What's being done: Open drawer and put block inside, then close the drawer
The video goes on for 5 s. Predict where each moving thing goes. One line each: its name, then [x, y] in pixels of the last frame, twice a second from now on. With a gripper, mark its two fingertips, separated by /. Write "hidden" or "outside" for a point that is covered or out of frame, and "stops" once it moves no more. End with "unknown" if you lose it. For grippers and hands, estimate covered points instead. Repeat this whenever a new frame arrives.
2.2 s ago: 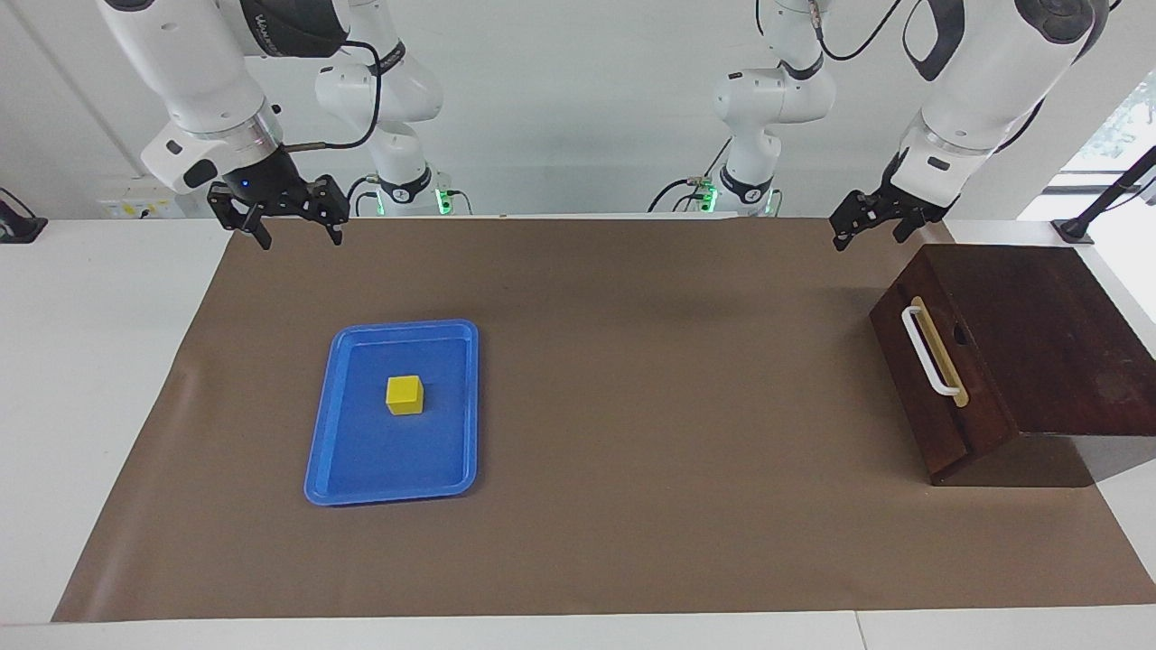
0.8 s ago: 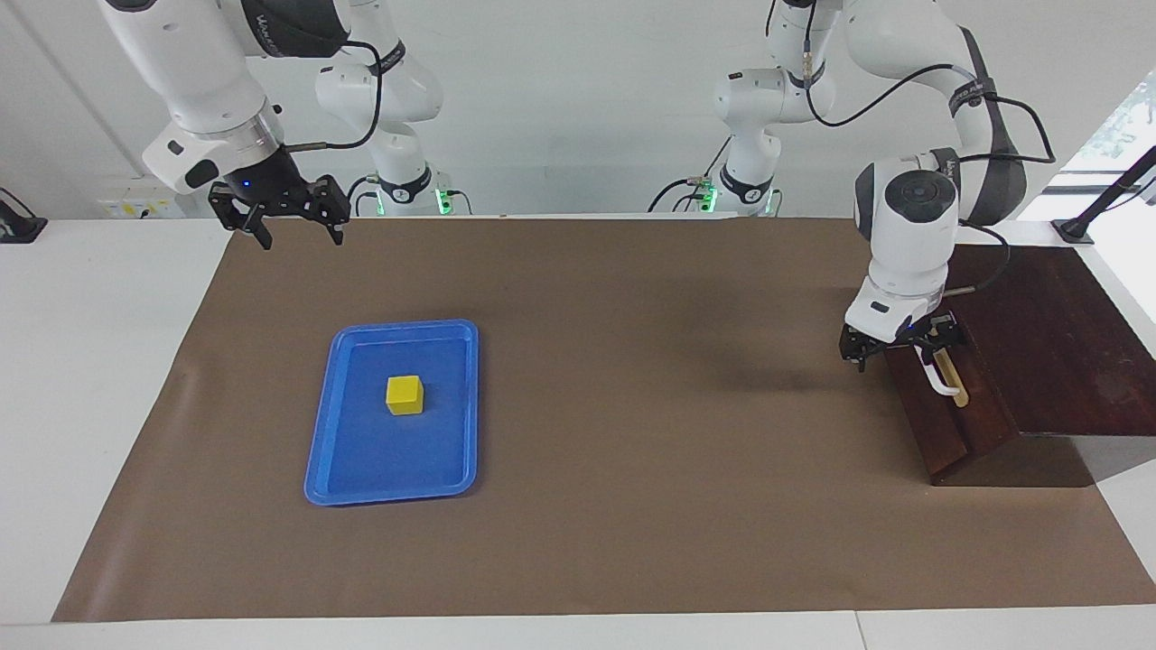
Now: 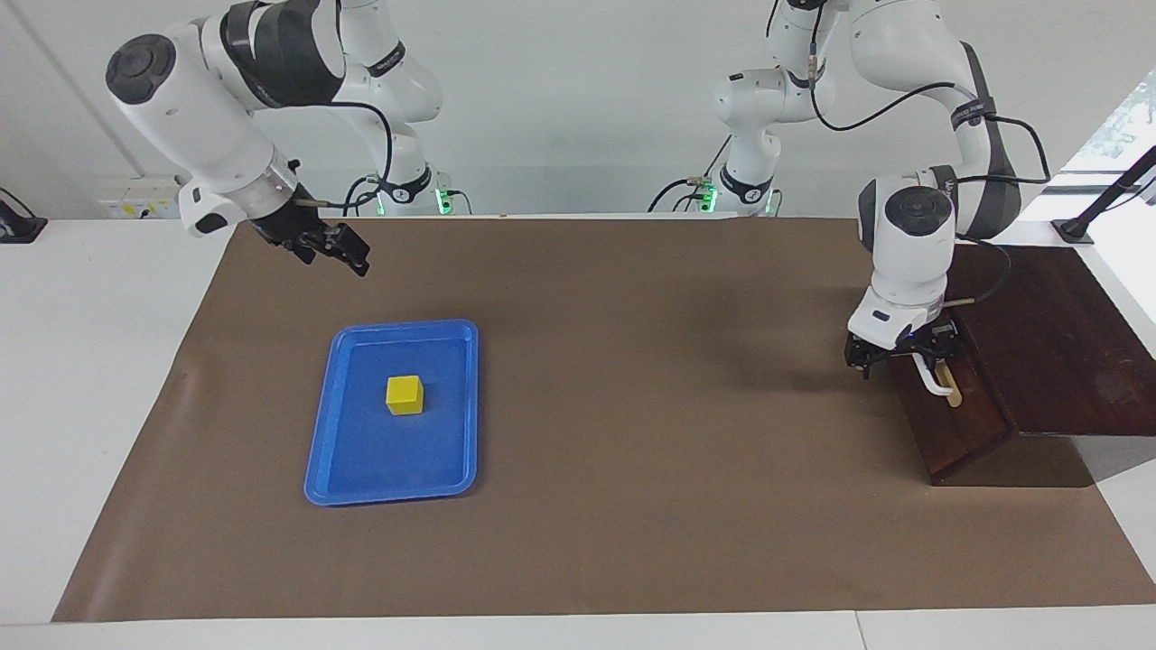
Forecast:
yellow block: [405, 394] [405, 394] [405, 394] [405, 394] [405, 394] [405, 394] [411, 394] [456, 384] [554, 363] [621, 348] [630, 345]
wooden drawer with white handle: [990, 356] [923, 354] [912, 354] stops
robot's left gripper: [868, 375]/[927, 369] [780, 373]/[835, 364] [777, 358]/[831, 346] [750, 320]/[789, 290] [744, 329]/[744, 285] [717, 364]/[705, 318] [720, 365]/[708, 319] [720, 365]/[707, 319] [720, 366]/[706, 320] [670, 358]/[655, 314] [658, 376]/[641, 332]
robot's right gripper: [313, 259]/[362, 270] [354, 308]/[378, 340] [378, 329]/[387, 371] [387, 361]/[389, 405] [399, 372]/[400, 414] [398, 377]/[399, 416] [406, 385]/[408, 409] [441, 377]/[446, 402] [555, 350]/[560, 378] [617, 334]/[622, 362] [623, 333]/[627, 361]

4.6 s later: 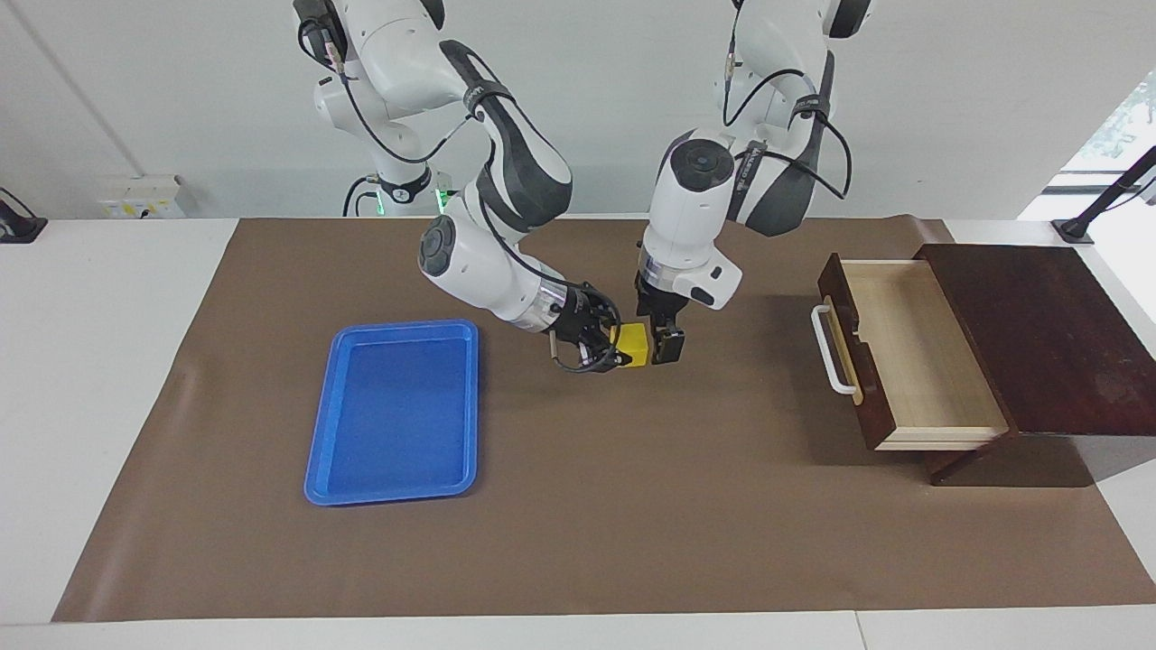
yellow block: [630, 345] [630, 345] [630, 346] [629, 346] [641, 345] [791, 325] [900, 324] [906, 329] [891, 333] [889, 336] hidden
wooden drawer with white handle: [912, 354] [912, 354] [912, 354] [912, 354] [912, 354] [912, 354] [912, 354] [912, 354] [912, 354] [915, 354] [963, 355]
robot's left gripper: [658, 362]/[643, 318] [658, 376]/[640, 332] [648, 372]/[634, 334] [644, 368]/[635, 341] [650, 367]/[642, 340] [788, 349]/[780, 320] [952, 335]/[938, 307] [912, 354]/[900, 327] [896, 351]/[881, 309] [838, 357]/[828, 311] [910, 357]/[899, 311]
robot's right gripper: [623, 333]/[627, 360] [623, 334]/[627, 361] [621, 334]/[625, 362] [621, 335]/[625, 363] [614, 325]/[619, 373] [598, 329]/[604, 377] [470, 319]/[499, 353] [365, 312]/[420, 320] [296, 264]/[361, 262] [282, 244]/[348, 240] [282, 252]/[347, 249]

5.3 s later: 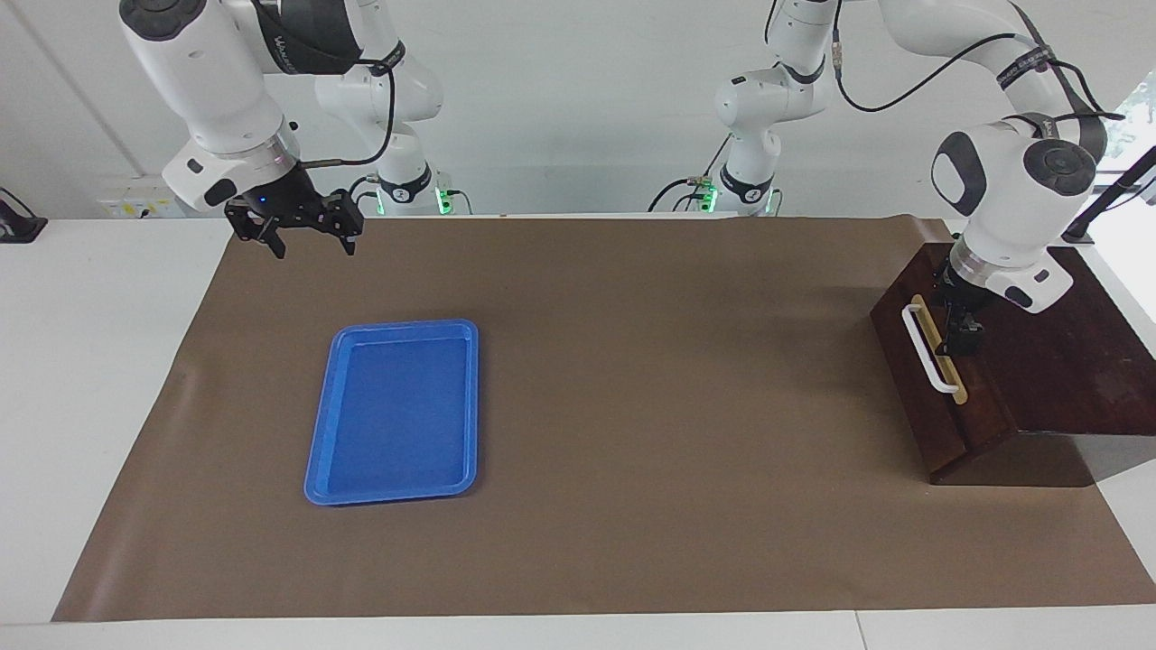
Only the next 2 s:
robot's left gripper: [943, 351]/[935, 306] [921, 332]/[933, 290] [848, 283]/[894, 261] [846, 278]/[896, 265] [859, 267]/[912, 257]

